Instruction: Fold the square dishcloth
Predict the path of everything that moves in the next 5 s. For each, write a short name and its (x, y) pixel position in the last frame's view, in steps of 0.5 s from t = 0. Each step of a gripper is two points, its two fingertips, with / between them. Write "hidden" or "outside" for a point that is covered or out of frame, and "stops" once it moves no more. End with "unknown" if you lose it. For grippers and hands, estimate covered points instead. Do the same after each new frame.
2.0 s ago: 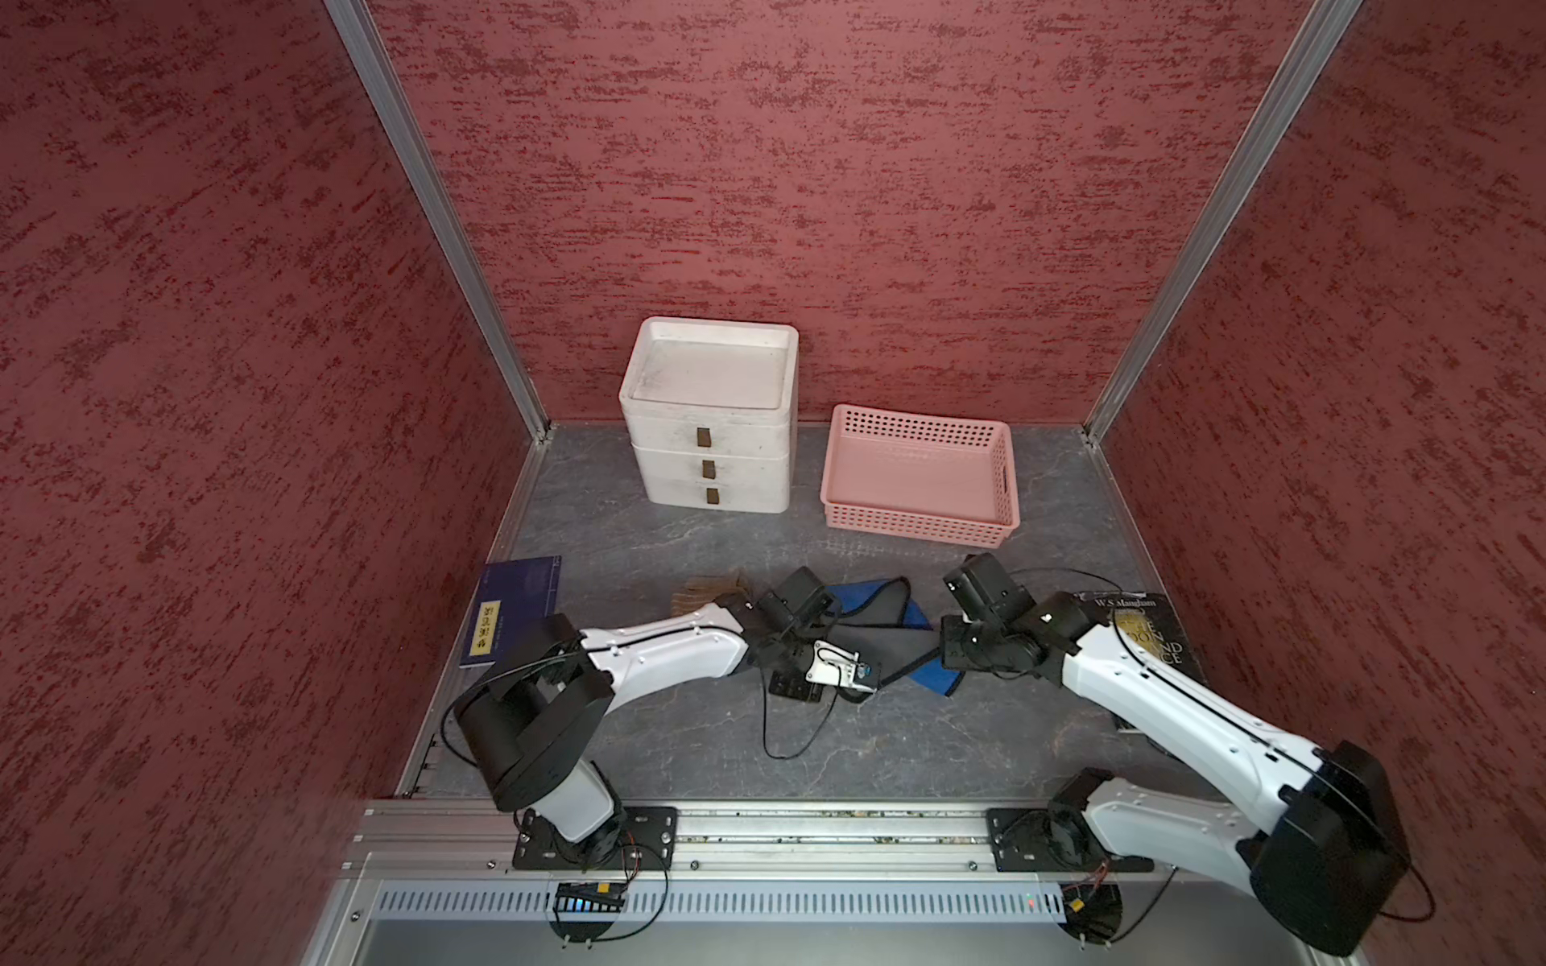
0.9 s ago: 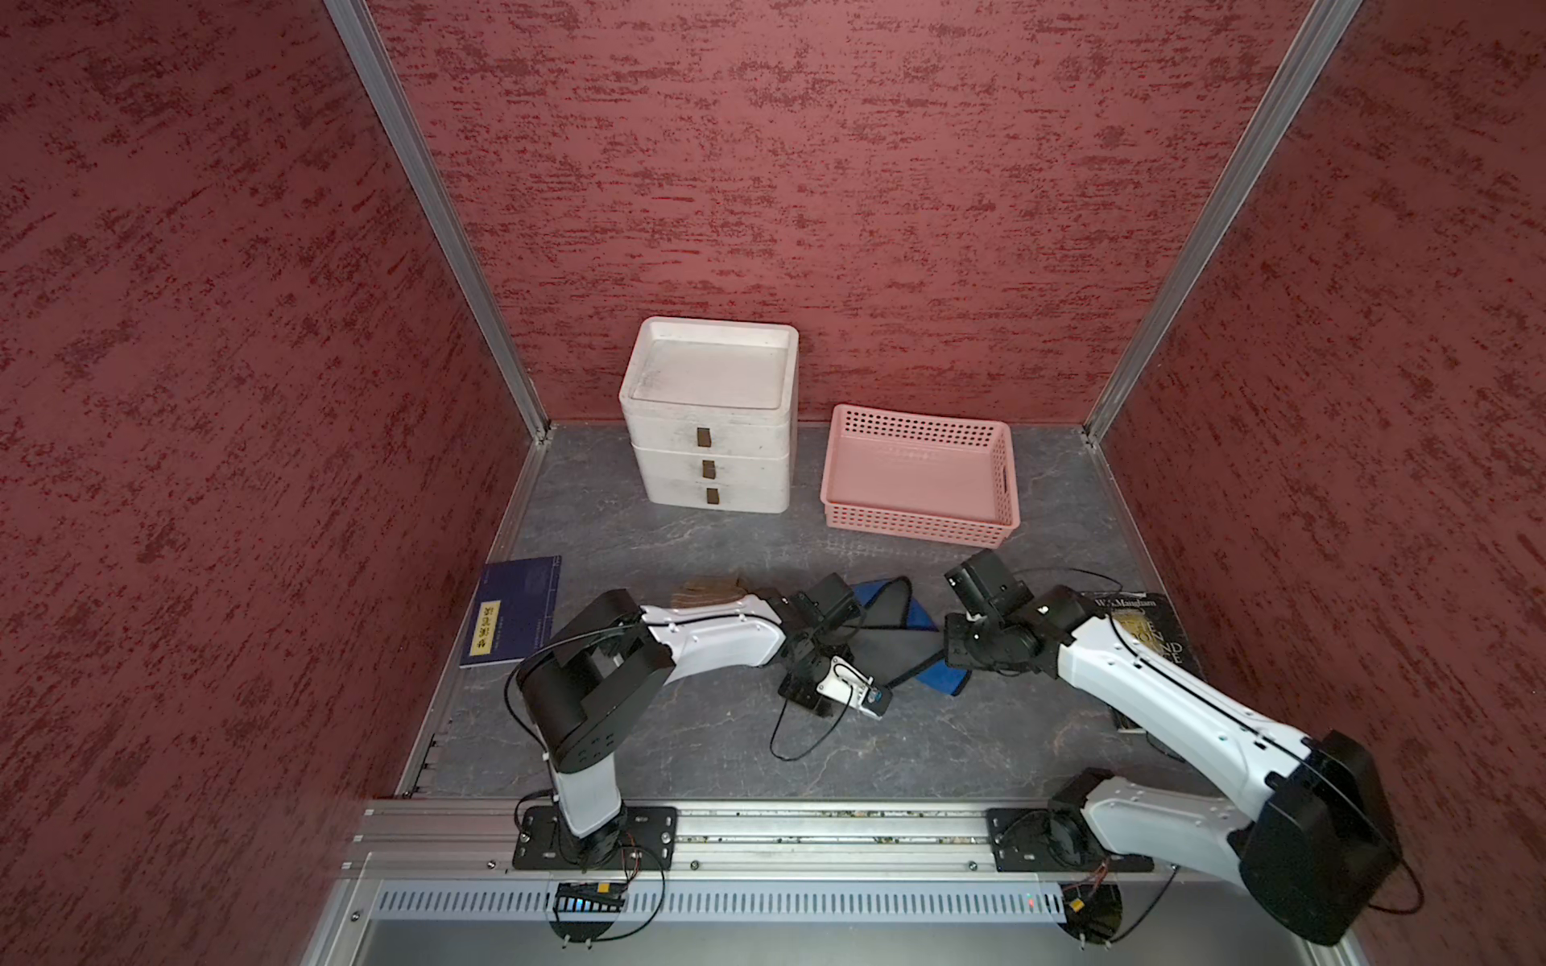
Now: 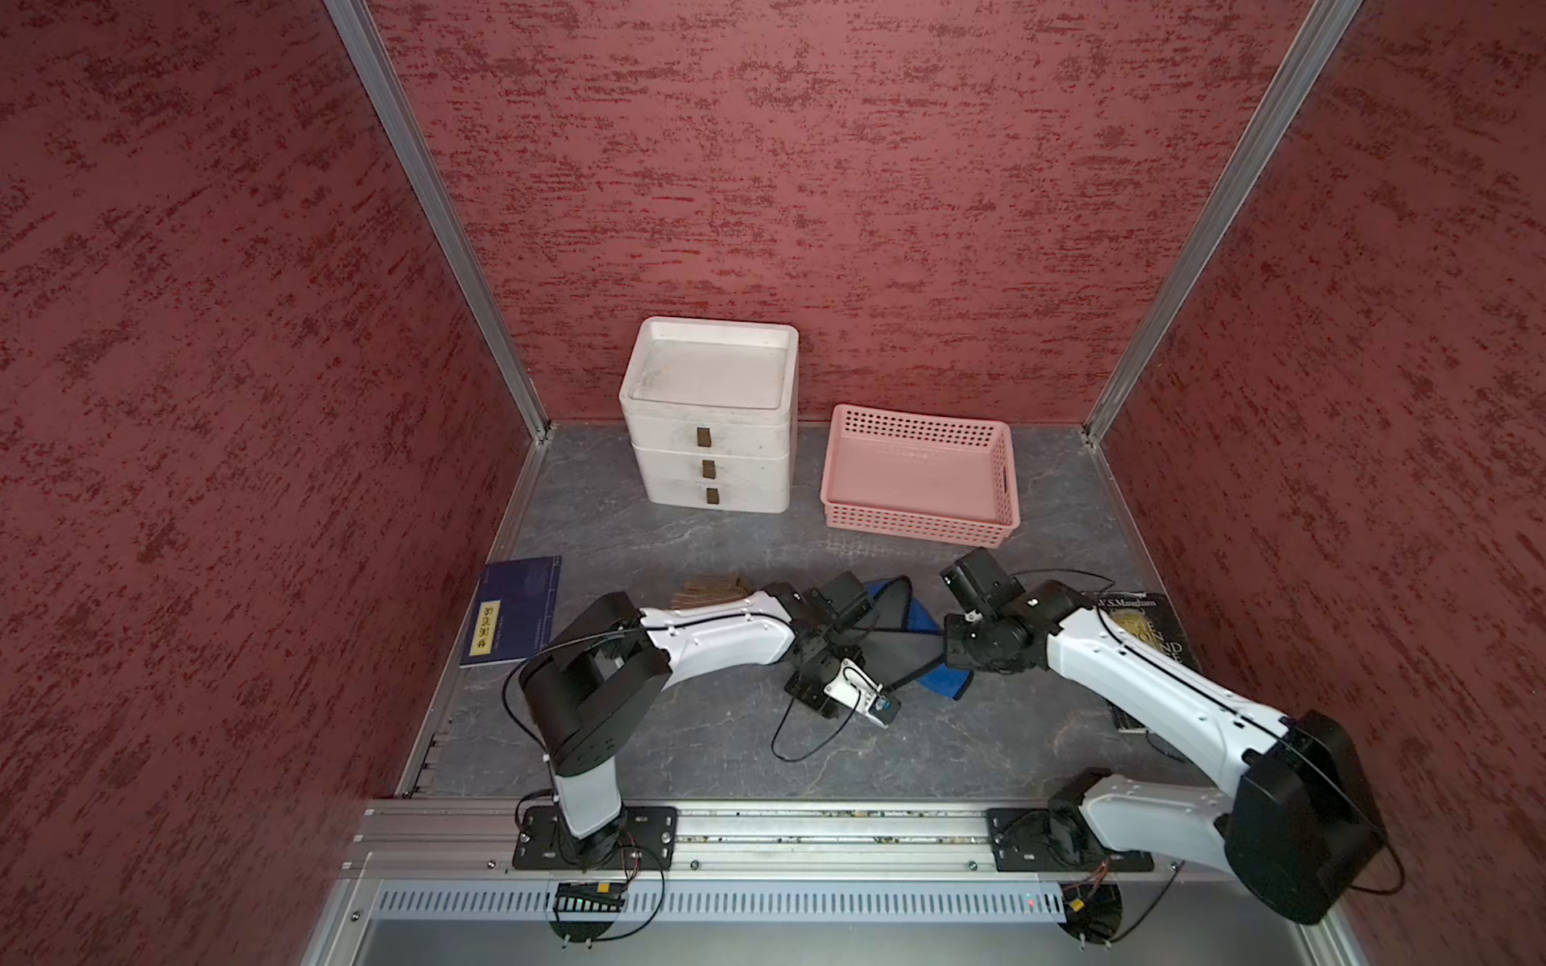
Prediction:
blue and grey dishcloth: (889, 638) (891, 638) (885, 631) (865, 599) (867, 557) (876, 566) (867, 606) (848, 661) (843, 674) (848, 663) (850, 657)
robot's left gripper: (853, 687)/(835, 714) (861, 684)/(853, 696) (814, 653)/(814, 653) (787, 545)/(787, 545) (779, 479)/(779, 479) (780, 507)/(780, 507) (780, 493)/(780, 493) (742, 687)/(742, 687) (763, 639)/(763, 639) (782, 604)/(782, 604) (775, 547)/(788, 584)
robot's right gripper: (962, 651)/(964, 652) (964, 651)/(966, 651) (953, 651)/(955, 651) (949, 596)/(951, 596) (953, 523)/(955, 523) (972, 534)/(974, 534) (958, 525)/(960, 525) (925, 736)/(927, 735) (918, 709)/(920, 708) (927, 673)/(929, 672) (935, 632)/(971, 632)

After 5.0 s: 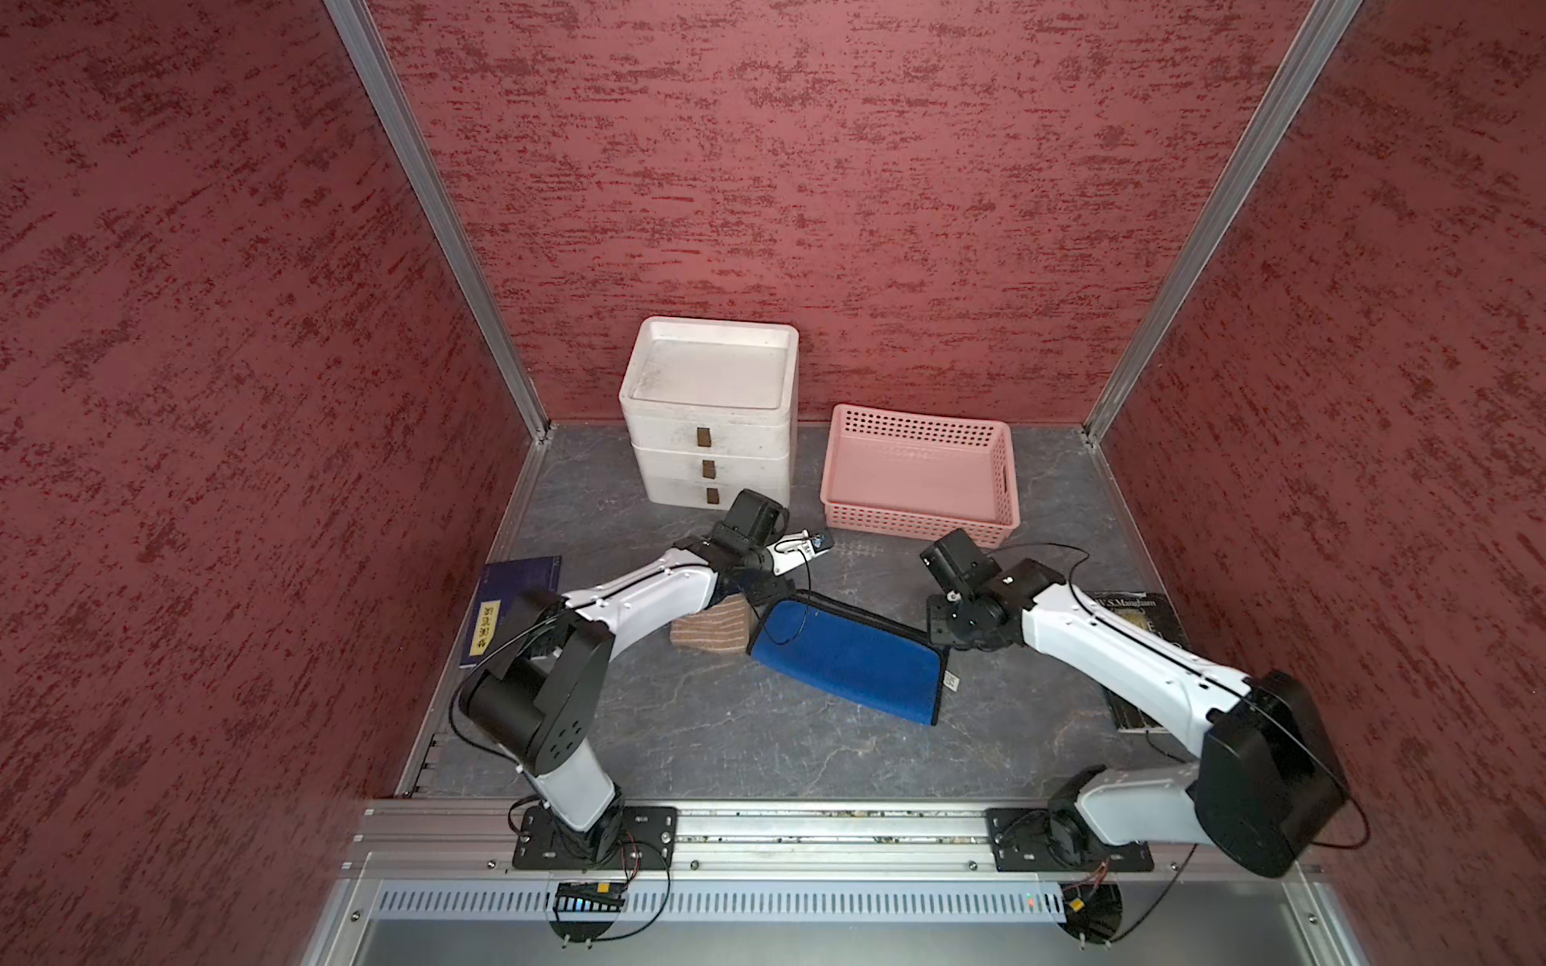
blue and grey dishcloth: (850, 657) (853, 657) (886, 662) (877, 669) (877, 666) (877, 652) (877, 650) (879, 651) (872, 663) (852, 687) (846, 707)
robot's left gripper: (776, 544)/(788, 582) (769, 617)/(775, 656) (798, 582)/(802, 618) (816, 536)/(820, 576) (805, 664)/(799, 712) (862, 721)/(845, 769) (872, 711)/(862, 750) (883, 710)/(878, 732) (847, 727)/(845, 737) (828, 730)/(826, 741) (852, 659)/(851, 671)
robot's right gripper: (932, 630)/(965, 630) (909, 649)/(911, 649) (937, 684)/(939, 684) (905, 706)/(916, 706) (854, 635)/(858, 636) (860, 622)/(862, 623) (862, 622)/(862, 622) (867, 623)/(869, 623) (866, 646)/(872, 647) (865, 687)/(872, 688) (873, 651)/(877, 652)

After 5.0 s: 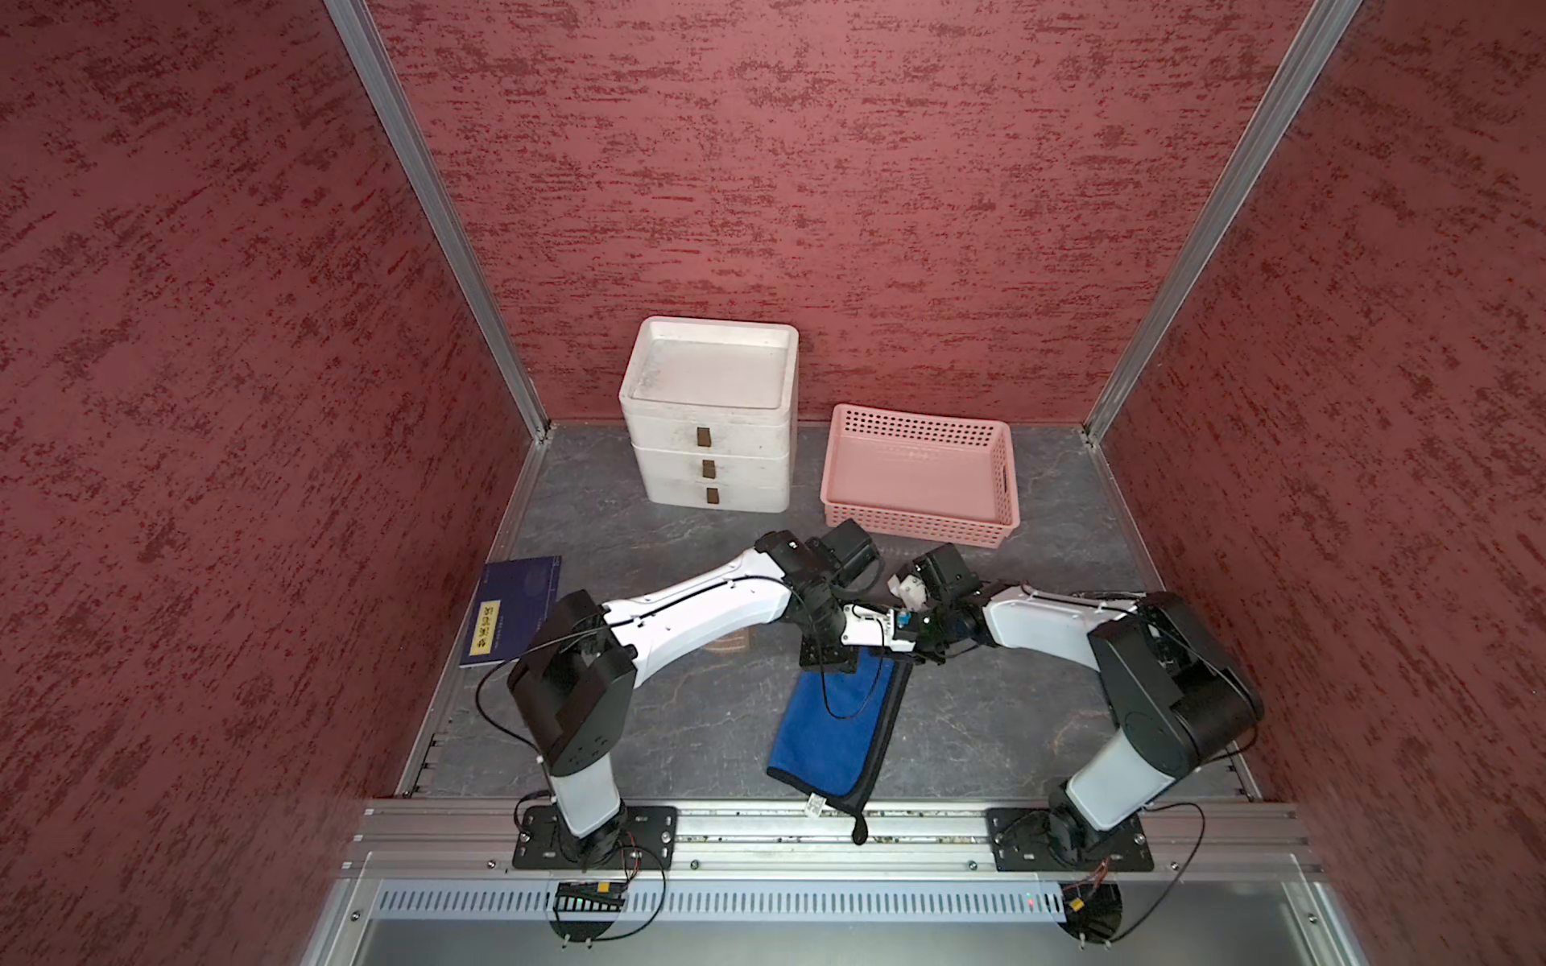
blue and grey dishcloth: (846, 708) (848, 700) (844, 689) (840, 661) (847, 660) (848, 661) (848, 662) (846, 656) (831, 673) stops
robot's left gripper: (851, 660)/(851, 671) (809, 768)/(795, 804) (826, 750)/(814, 787) (830, 729)/(815, 771) (820, 721)/(807, 759) (813, 728)/(796, 769) (820, 727)/(806, 762) (831, 725)/(827, 738) (803, 756)/(802, 760) (824, 706)/(823, 711) (830, 667)/(829, 672)
robot's right gripper: (871, 651)/(875, 652) (871, 637)/(876, 639) (853, 658)/(858, 660) (856, 626)/(858, 627) (863, 630)/(868, 632) (846, 646)/(857, 647) (849, 669)/(858, 670) (846, 667)/(853, 667) (837, 672)/(846, 671) (860, 651)/(867, 652) (874, 663)/(878, 664)

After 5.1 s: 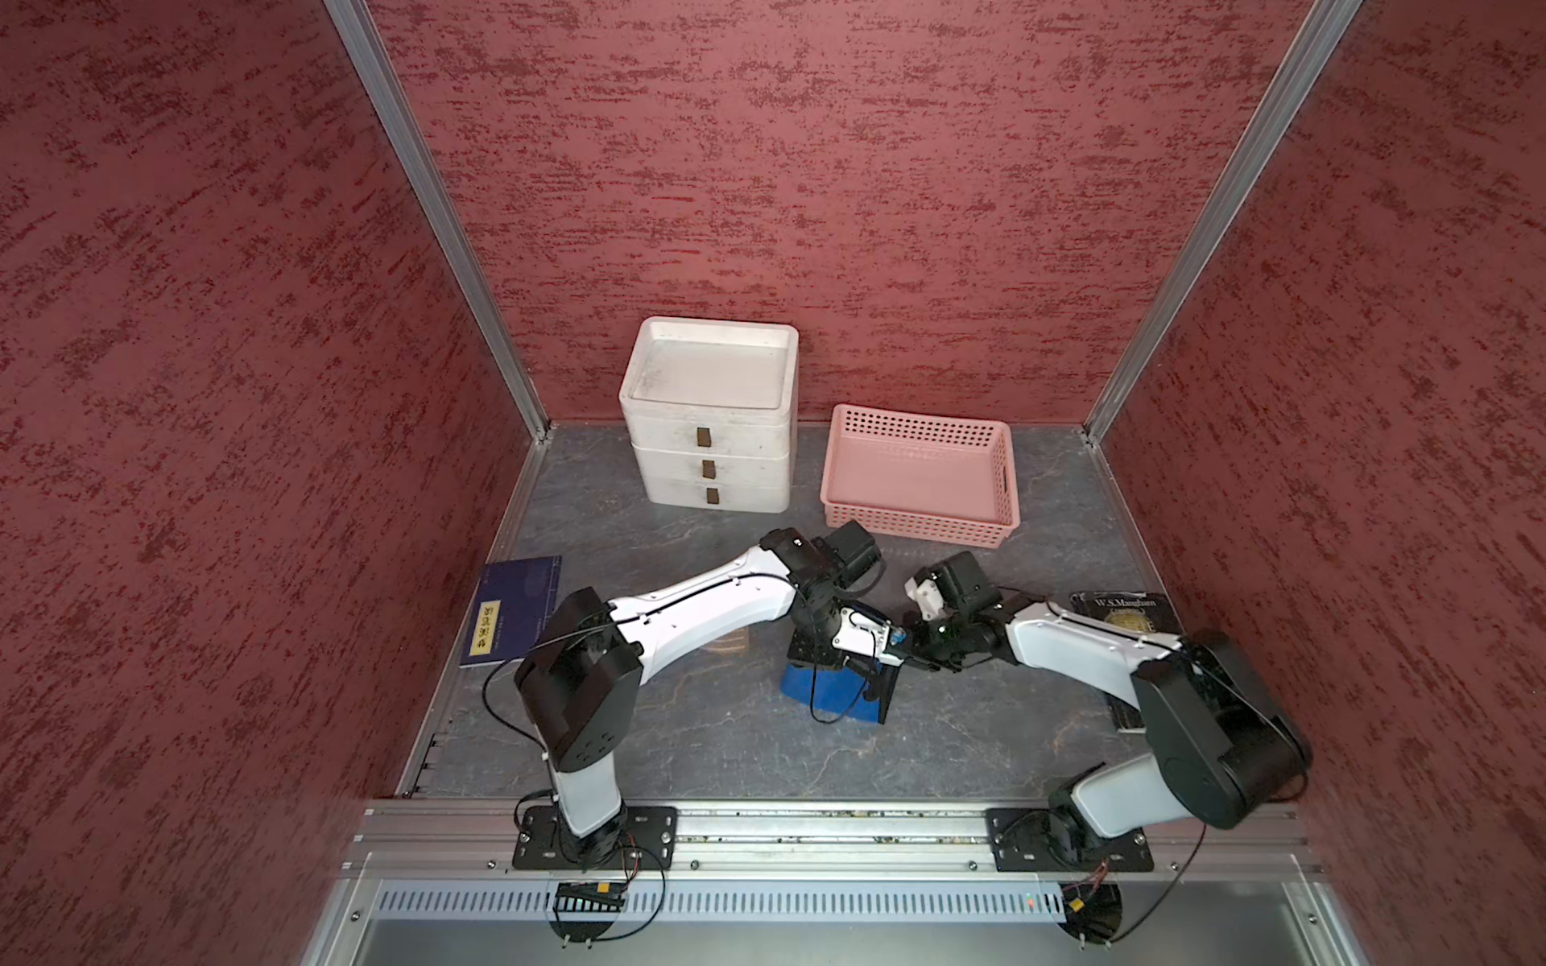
blue and grey dishcloth: (843, 669) (852, 658) (860, 646) (851, 634) (850, 630) (850, 628) stops
robot's left gripper: (837, 657)/(836, 661) (863, 626)/(863, 630) (872, 578)/(867, 609) (848, 565)/(848, 598) (829, 534)/(847, 579) (751, 500)/(789, 534) (700, 536)/(743, 553) (685, 542)/(729, 558) (675, 552)/(720, 569) (640, 529)/(693, 537) (621, 550)/(678, 555)
robot's right gripper: (886, 654)/(889, 655) (898, 647)/(900, 648) (914, 643)/(925, 648) (921, 625)/(930, 629) (873, 621)/(883, 626) (843, 597)/(863, 603) (843, 634)/(865, 641) (813, 574)/(837, 579) (808, 579)/(838, 585) (976, 521)/(1039, 532) (1033, 553)/(1095, 572)

